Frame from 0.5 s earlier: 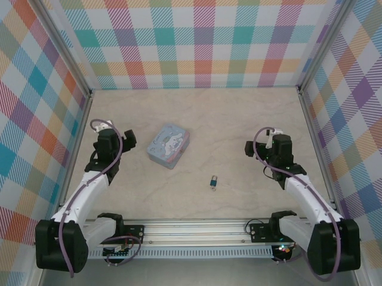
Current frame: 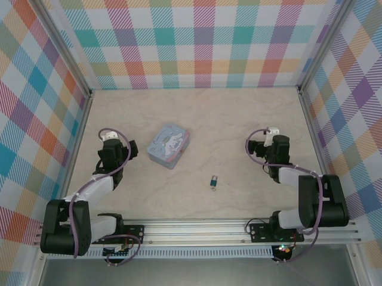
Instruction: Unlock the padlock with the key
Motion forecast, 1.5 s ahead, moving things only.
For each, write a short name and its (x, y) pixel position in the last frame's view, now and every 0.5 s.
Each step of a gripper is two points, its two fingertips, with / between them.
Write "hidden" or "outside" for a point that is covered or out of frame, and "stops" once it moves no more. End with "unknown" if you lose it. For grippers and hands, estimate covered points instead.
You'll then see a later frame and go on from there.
robot's left gripper: (108, 149)/(129, 143) (115, 146)/(135, 141) (119, 144)/(139, 141) (119, 144)/(139, 141)

